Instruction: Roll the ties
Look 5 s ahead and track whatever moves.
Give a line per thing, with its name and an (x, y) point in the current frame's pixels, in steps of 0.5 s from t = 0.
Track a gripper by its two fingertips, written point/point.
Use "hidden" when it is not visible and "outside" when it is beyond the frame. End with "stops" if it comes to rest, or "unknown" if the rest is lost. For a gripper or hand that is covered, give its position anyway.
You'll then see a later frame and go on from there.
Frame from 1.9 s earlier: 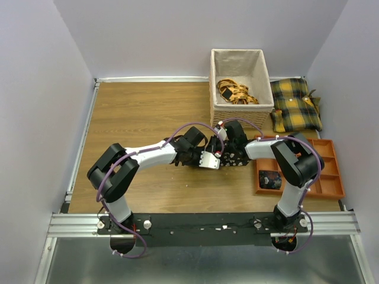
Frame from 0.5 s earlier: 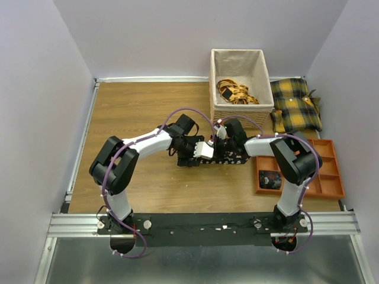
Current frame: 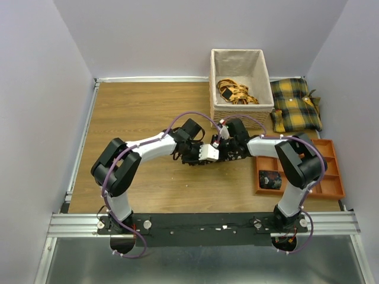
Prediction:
black floral tie: (219, 156) (206, 155) (191, 151) (188, 151) (188, 152) (188, 153) (189, 153) (189, 154) (190, 157) (190, 158) (188, 162)
robot's left gripper: (196, 161)/(196, 163) (193, 166)/(195, 169) (180, 163)/(183, 164) (190, 155)/(194, 154) (192, 155)/(196, 155) (193, 156)/(197, 155) (192, 156)/(197, 156) (182, 159)/(198, 156) (181, 158)/(199, 156) (180, 149)/(197, 147) (171, 141)/(180, 141)
robot's right gripper: (202, 159)/(205, 160) (213, 149)/(220, 151) (215, 141)/(222, 143) (199, 159)/(208, 156) (189, 160)/(202, 157) (185, 159)/(198, 156) (189, 158)/(196, 156) (191, 159)/(198, 158) (191, 163)/(198, 161) (191, 165)/(197, 164) (200, 177)/(205, 174)

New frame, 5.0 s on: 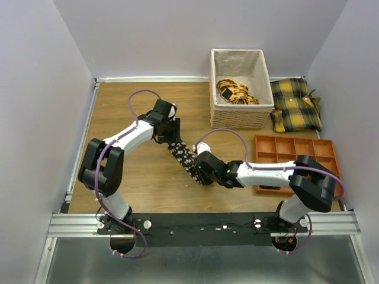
black floral tie: (188, 162) (191, 174) (195, 180) (201, 183) (198, 182) (190, 179) (188, 183) (186, 184) (188, 185) (191, 185) (187, 181)
robot's left gripper: (171, 141)/(180, 141) (185, 146)/(185, 163) (200, 164)/(195, 183) (209, 173)/(201, 191) (199, 157)/(199, 177) (168, 143)/(168, 159) (155, 150)/(157, 163) (167, 171)/(166, 184) (176, 178)/(175, 192) (186, 175)/(188, 187) (164, 161)/(165, 175)
robot's right gripper: (200, 177)/(205, 175) (202, 185)/(205, 181) (208, 188)/(211, 185) (212, 190)/(215, 187) (213, 191)/(216, 188) (207, 192)/(210, 188) (203, 198)/(206, 195) (197, 200)/(200, 197) (203, 197)/(206, 195) (204, 192)/(207, 189) (205, 188)/(208, 185)

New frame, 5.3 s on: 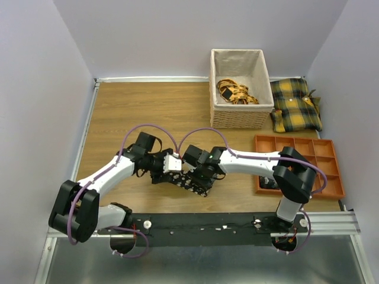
black floral tie: (189, 182) (193, 179) (197, 158) (195, 155) (193, 153) (194, 156) (199, 160) (202, 163) (204, 166) (204, 167) (197, 162)
robot's left gripper: (170, 163)/(170, 180) (170, 169)/(170, 173) (175, 147)/(175, 147) (173, 139)/(173, 139) (171, 135)/(168, 151) (188, 156)/(186, 170) (197, 153)/(201, 166) (199, 151)/(202, 166) (203, 155)/(204, 171) (205, 156)/(208, 171) (190, 145)/(194, 153)
robot's right gripper: (205, 188)/(207, 185) (205, 185)/(208, 182) (205, 165)/(208, 163) (205, 165)/(208, 162) (205, 167)/(207, 164) (205, 168)/(208, 165) (207, 169)/(209, 166) (208, 169)/(210, 166) (212, 170)/(214, 168) (213, 172)/(215, 169) (214, 175)/(216, 172)

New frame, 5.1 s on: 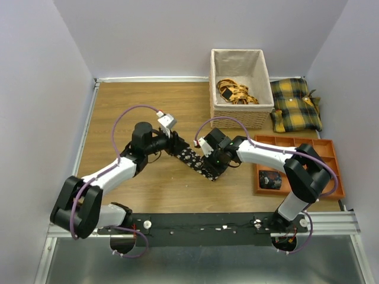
black floral tie: (195, 162) (198, 161) (201, 161) (202, 161) (204, 163) (205, 166) (204, 167) stops
robot's left gripper: (184, 139)/(189, 144) (167, 144)/(181, 145) (178, 148)/(188, 149) (188, 153)/(188, 153) (197, 154)/(197, 154) (201, 164)/(201, 164) (202, 165)/(203, 168) (195, 158)/(196, 172) (179, 143)/(178, 159) (199, 151)/(191, 168) (207, 154)/(199, 171)
robot's right gripper: (213, 175)/(216, 172) (213, 175)/(215, 173) (213, 175)/(215, 173) (212, 175)/(214, 172) (207, 173)/(210, 171) (205, 172)/(208, 171) (204, 172)/(207, 170) (203, 172)/(205, 170) (202, 172)/(205, 170) (204, 172)/(207, 170) (206, 170)/(209, 169)

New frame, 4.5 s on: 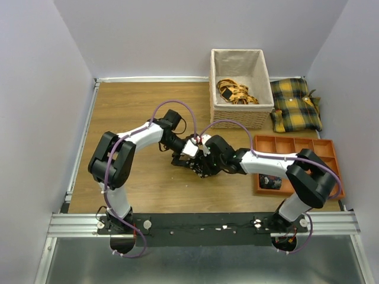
robot's left gripper: (199, 151)/(191, 168) (207, 154)/(199, 171) (207, 161)/(202, 172) (203, 157)/(199, 169) (206, 160)/(203, 171) (204, 165)/(200, 172) (205, 163)/(203, 170) (205, 165)/(203, 172) stops

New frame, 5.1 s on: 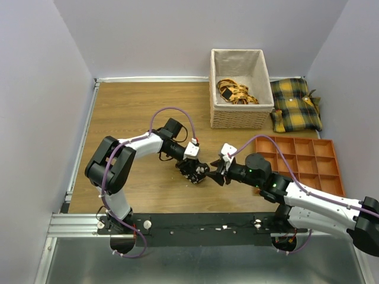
black floral tie: (195, 172) (191, 176) (189, 177) (188, 176) (187, 175) (187, 174) (186, 173) (187, 174) (190, 172) (195, 170) (196, 166)
robot's left gripper: (201, 167)/(199, 172) (197, 170)/(194, 175) (195, 172)/(192, 177) (195, 172)/(192, 177) (195, 172)/(192, 177) (195, 170)/(192, 175) (195, 170)/(192, 175) (196, 169)/(193, 174) (198, 168)/(195, 173) (200, 165)/(197, 170) (200, 161)/(197, 166)
robot's right gripper: (205, 173)/(210, 165) (204, 168)/(205, 159) (198, 171)/(196, 163) (195, 170)/(191, 163) (194, 168)/(190, 161) (192, 166)/(188, 160) (190, 165)/(187, 161) (191, 162)/(191, 162) (203, 164)/(203, 164) (216, 165)/(216, 165) (220, 171)/(220, 171)

